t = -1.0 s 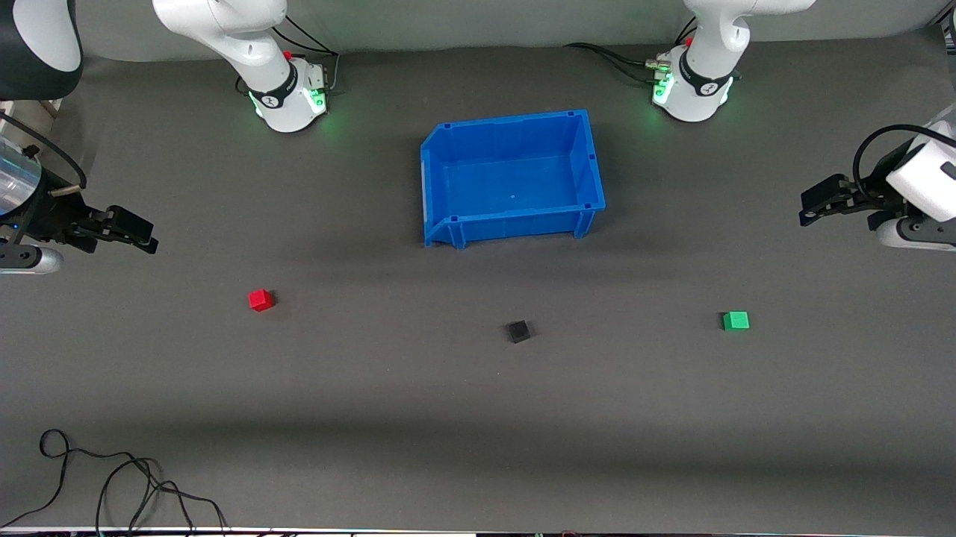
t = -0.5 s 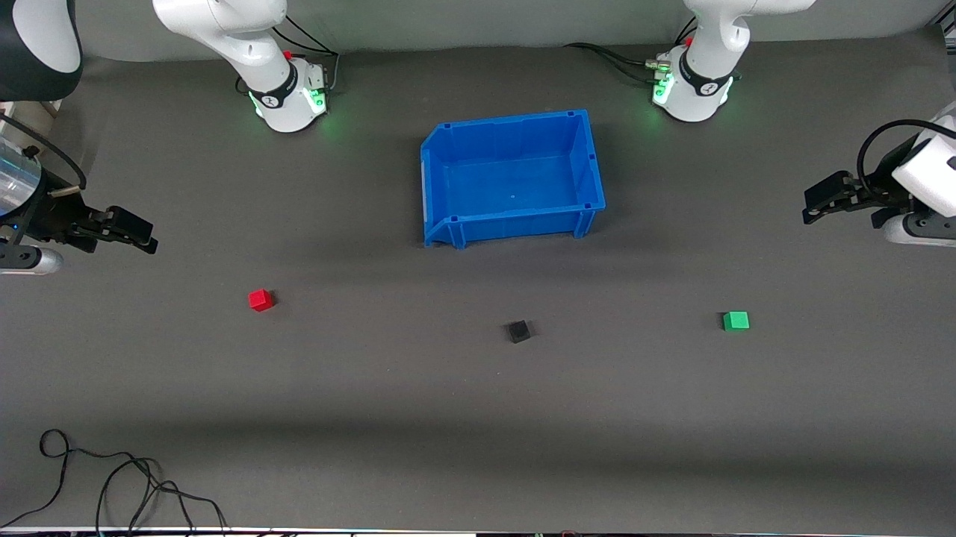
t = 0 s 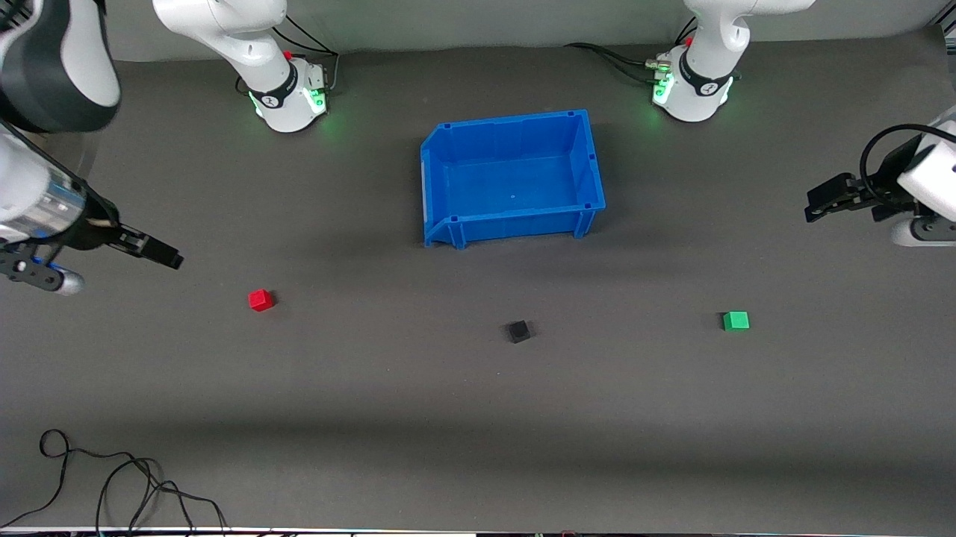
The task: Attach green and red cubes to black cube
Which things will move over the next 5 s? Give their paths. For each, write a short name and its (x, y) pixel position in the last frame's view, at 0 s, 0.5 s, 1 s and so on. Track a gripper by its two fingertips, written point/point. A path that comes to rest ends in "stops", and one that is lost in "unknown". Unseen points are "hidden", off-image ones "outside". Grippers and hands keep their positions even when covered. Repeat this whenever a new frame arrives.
green cube: (735, 321) (735, 321) (735, 321) (735, 321) (735, 321) (735, 321) (735, 320) (734, 317) (728, 322) (705, 335) (628, 341)
robot's left gripper: (809, 217)/(871, 217) (827, 225)/(871, 194) (841, 247)/(848, 195) (820, 283)/(817, 234) (784, 314)/(781, 268) (767, 324)/(758, 283) (751, 330)/(741, 292) (741, 332)/(733, 297) (739, 331)/(735, 316) (706, 347)/(703, 330) (630, 353)/(627, 336)
robot's right gripper: (134, 247)/(179, 263) (188, 248)/(213, 280) (230, 265)/(240, 303) (244, 276)/(252, 313) (255, 274)/(263, 307) (249, 277)/(260, 308) (259, 282)/(267, 304) (256, 284)/(264, 305) (250, 280)/(261, 308) (252, 287)/(258, 302) (266, 301)/(271, 317)

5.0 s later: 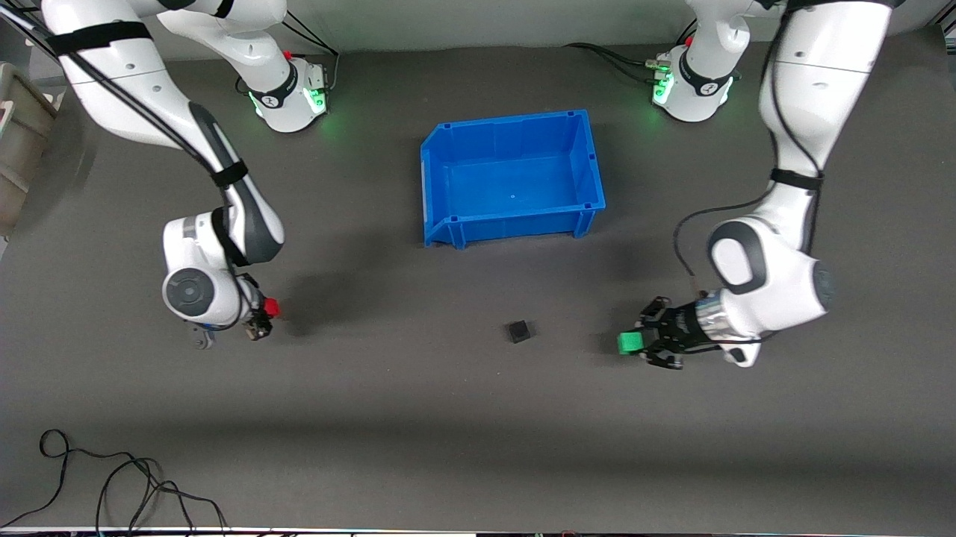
red cube: (269, 307) (341, 317) (422, 330) (479, 343) (489, 341) stops
green cube: (630, 342) (570, 331) (542, 322) (535, 323) (531, 327) (527, 330) stops
robot's left gripper: (632, 353)/(630, 337) (569, 341)/(565, 326) (543, 331)/(539, 316) (537, 334)/(533, 319) (535, 337)/(530, 323) (529, 341)/(526, 326) (525, 342)/(521, 324) (539, 354)/(533, 316) (611, 357)/(613, 314) (722, 320)/(743, 282) (785, 283)/(824, 253)
robot's right gripper: (264, 301)/(269, 316) (341, 309)/(343, 327) (418, 324)/(422, 340) (478, 337)/(481, 353) (481, 336)/(485, 351) (486, 330)/(489, 346) (487, 331)/(490, 347) (486, 331)/(489, 346) (481, 325)/(486, 358) (425, 323)/(433, 364) (285, 279)/(306, 317)

